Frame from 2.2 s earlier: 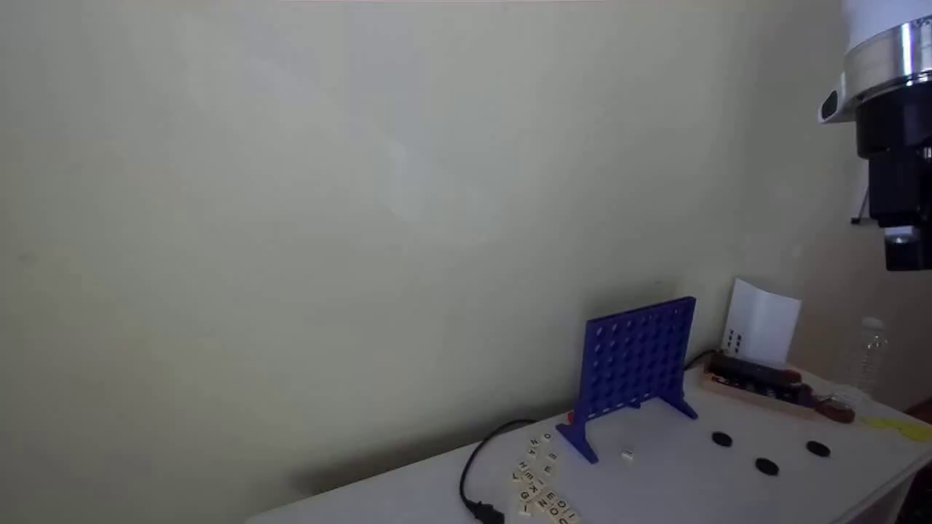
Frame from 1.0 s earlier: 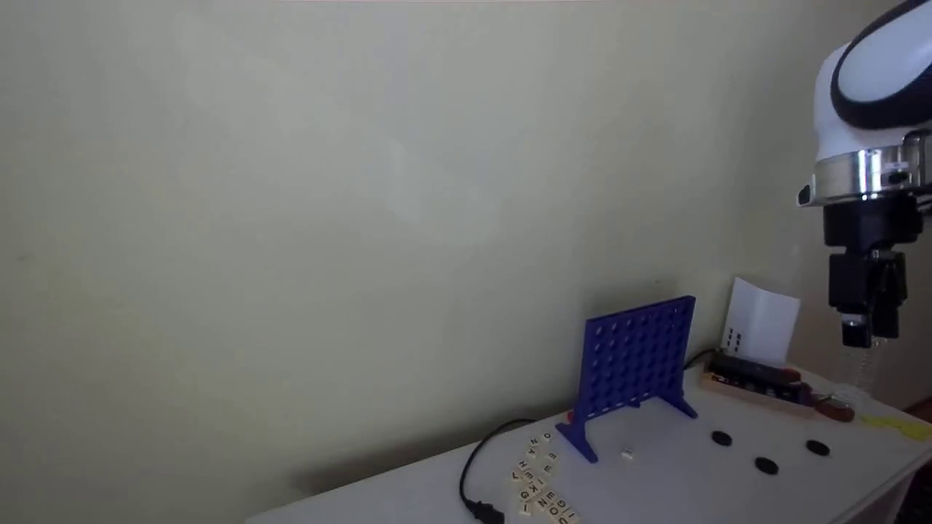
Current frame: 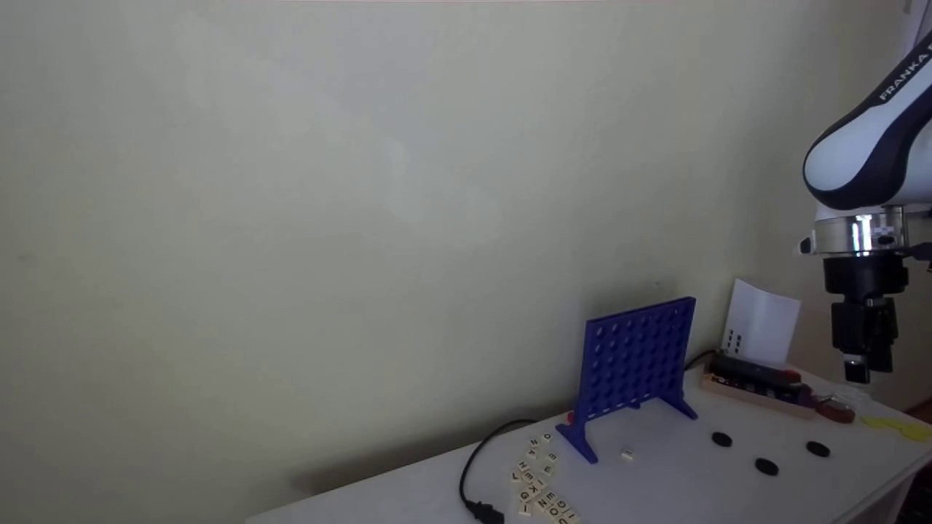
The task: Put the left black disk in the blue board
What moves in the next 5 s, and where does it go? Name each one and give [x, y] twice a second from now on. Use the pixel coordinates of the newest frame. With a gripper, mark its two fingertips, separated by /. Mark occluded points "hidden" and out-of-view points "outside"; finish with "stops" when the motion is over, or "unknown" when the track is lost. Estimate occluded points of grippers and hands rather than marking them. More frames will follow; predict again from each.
gripper: [881, 370]/[859, 381] [861, 393]/[832, 404] [838, 423]/[805, 435] [815, 439]/[784, 452] [799, 443]/[769, 458] [796, 451]/[766, 466] [788, 461]/[766, 473] [781, 456]/[753, 471] [769, 461]/[756, 468] [766, 460]/[756, 466] [776, 454]/[766, 460]

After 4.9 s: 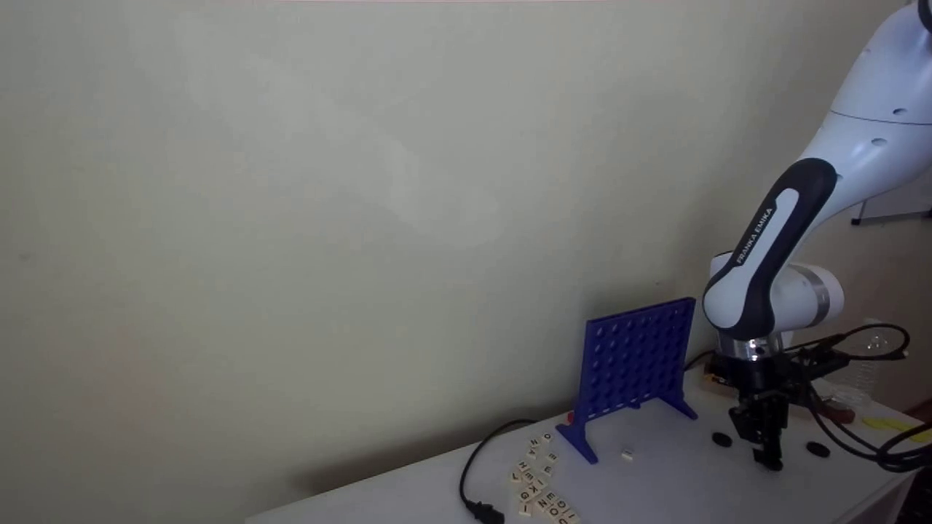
black disk: [769, 463] [784, 437] [781, 395] [755, 359] [748, 332] [750, 321] [749, 316] [746, 309] [739, 298] [724, 288] [711, 285]
gripper: [773, 456]/[763, 462] [789, 431]/[779, 438] [784, 390]/[774, 396] [757, 353]/[746, 359] [753, 327]/[743, 332] [753, 315]/[742, 320] [753, 315]/[742, 319] [752, 305]/[742, 309] [744, 295]/[736, 299] [729, 284]/[722, 289] [705, 280]/[698, 285]

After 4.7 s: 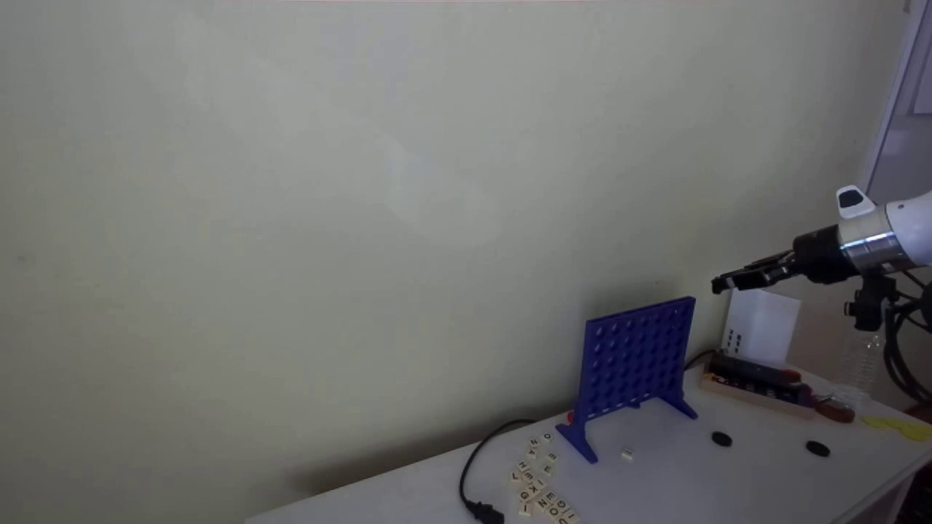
black disk: [718, 285] [708, 285] [698, 284] [695, 286] [691, 288] [688, 291] stops
gripper: [721, 282]/[714, 287] [701, 280]/[693, 285] [703, 281]/[695, 286] [700, 285]/[692, 290] [694, 285]/[686, 289] [690, 288]/[682, 293] stops

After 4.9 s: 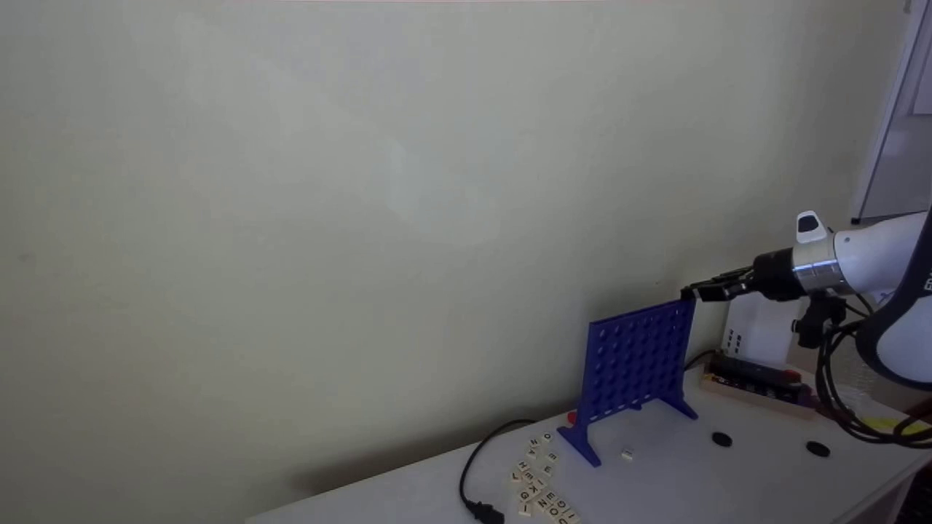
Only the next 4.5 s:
gripper: [690, 291]/[682, 296] [689, 293]/[681, 297] [688, 294]/[680, 299] [692, 293]/[677, 304] [701, 288]/[680, 302] [714, 271]/[693, 283] [744, 262]/[722, 272] [764, 283]/[735, 296] [767, 344]/[735, 361] [780, 370]/[743, 387]

